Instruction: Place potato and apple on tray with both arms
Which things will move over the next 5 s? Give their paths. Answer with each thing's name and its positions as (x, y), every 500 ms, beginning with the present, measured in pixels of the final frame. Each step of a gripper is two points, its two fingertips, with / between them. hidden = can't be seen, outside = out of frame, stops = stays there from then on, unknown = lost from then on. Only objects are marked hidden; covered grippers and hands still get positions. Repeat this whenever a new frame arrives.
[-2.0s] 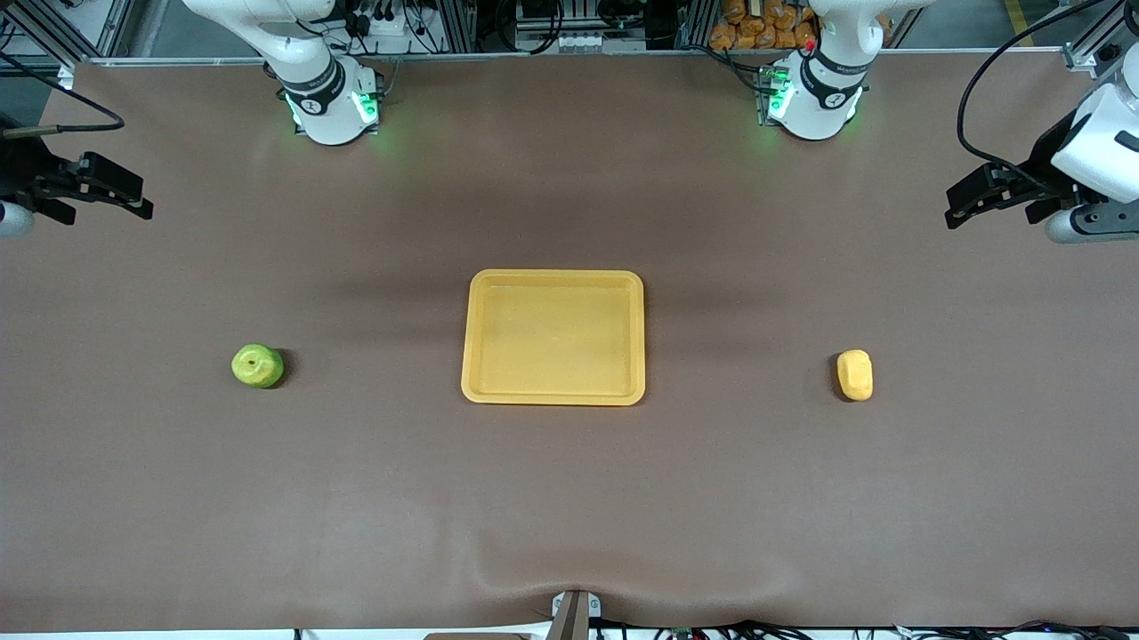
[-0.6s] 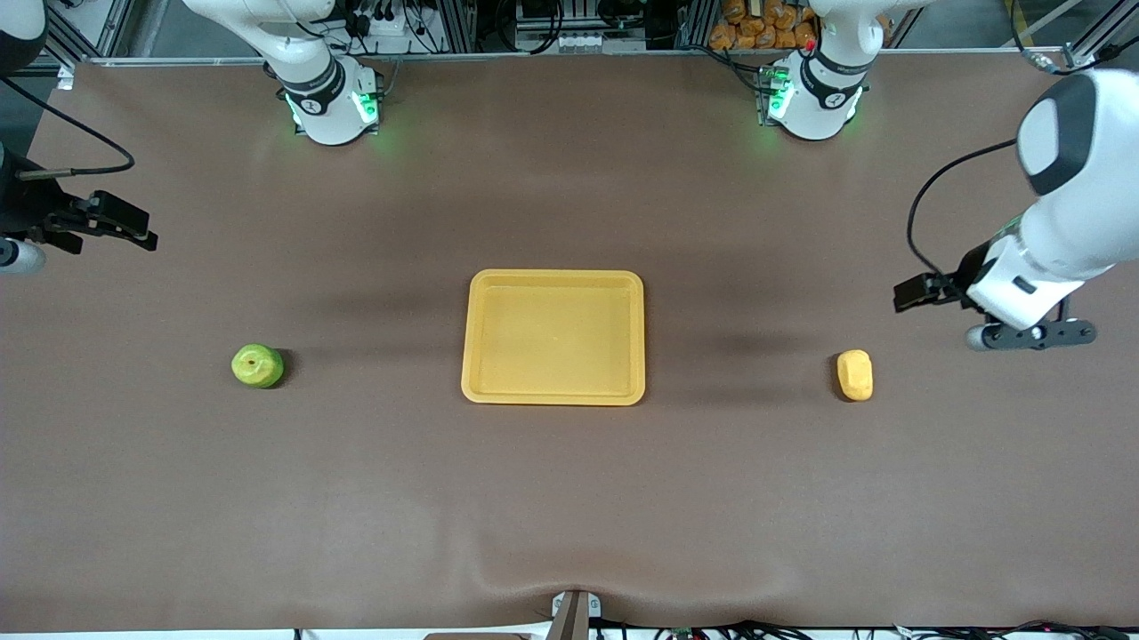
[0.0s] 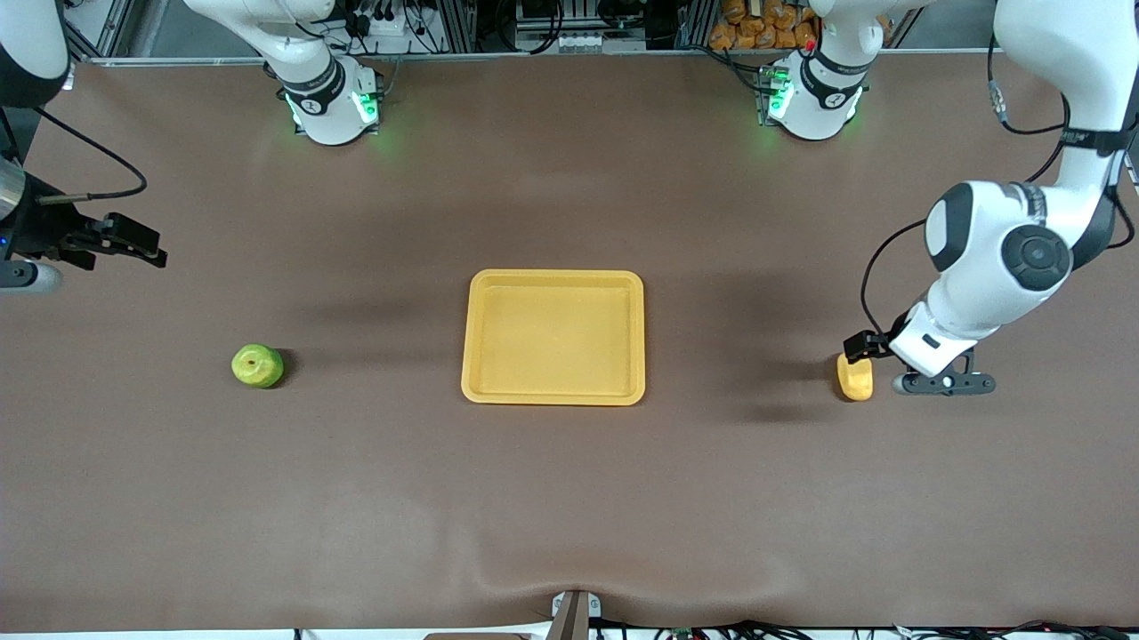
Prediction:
yellow potato: (854, 375) (854, 375) (849, 376) (843, 376) (837, 377) (764, 361) (724, 352) hidden hidden (619, 324) (618, 328)
robot's left gripper: (856, 364)/(910, 364) (850, 381)/(897, 380) (844, 380)/(884, 379) (849, 381)/(872, 380) (831, 380)/(855, 381) (769, 367)/(794, 370) (676, 340)/(701, 343) (611, 318)/(635, 320) (605, 317)/(628, 319) (602, 322)/(625, 323) (607, 329)/(630, 329)
robot's right gripper: (98, 264)/(164, 262) (127, 285)/(189, 282) (164, 310)/(222, 304) (164, 329)/(221, 318) (204, 353)/(253, 342) (235, 374)/(279, 355) (233, 379)/(274, 350) (223, 379)/(262, 348) (231, 378)/(269, 346) (238, 376)/(268, 350) (225, 386)/(257, 358)

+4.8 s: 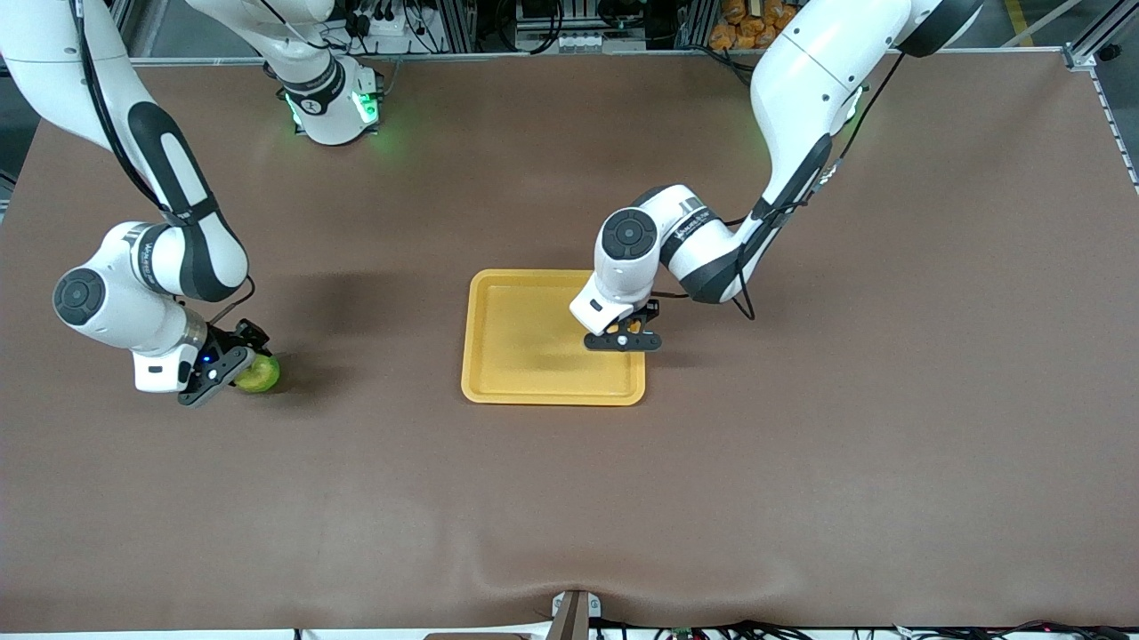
green apple: (256, 372) (246, 373) (276, 376) (342, 365) (394, 350) (435, 336) (475, 331) (492, 330) stops
robot's left gripper: (605, 327)/(628, 327) (602, 332)/(635, 332) (613, 352)/(663, 349) (710, 380)/(769, 372) (823, 367)/(890, 356) (893, 325)/(967, 318) (972, 272)/(1053, 274) (968, 228)/(1048, 228) (958, 192)/(1037, 194) (951, 191)/(1029, 193) (934, 191)/(1011, 190)
robot's right gripper: (233, 380)/(265, 353) (223, 385)/(254, 357) (236, 389)/(267, 358) (320, 381)/(349, 349) (367, 353)/(404, 331) (414, 326)/(456, 321) (452, 329)/(492, 325) (483, 322)/(521, 317) stops

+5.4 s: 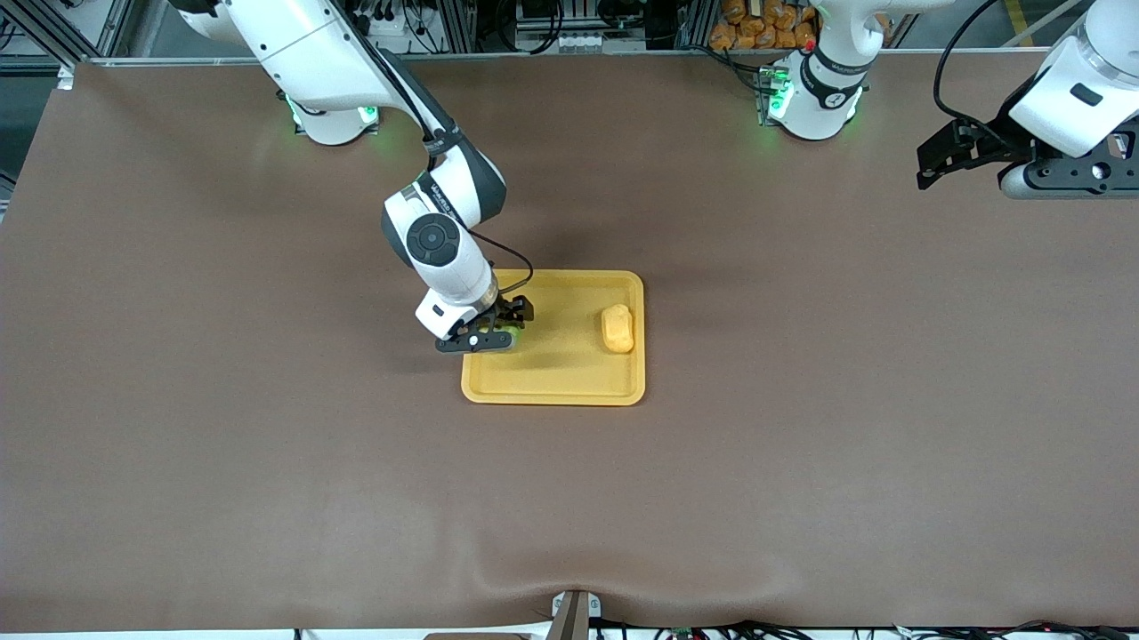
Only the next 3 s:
robot's right gripper: (475, 328)/(520, 324) (476, 330)/(522, 326) (446, 337)/(495, 336) (356, 347)/(407, 354) (214, 324)/(270, 328) (140, 276)/(201, 278) (95, 249)/(163, 249)

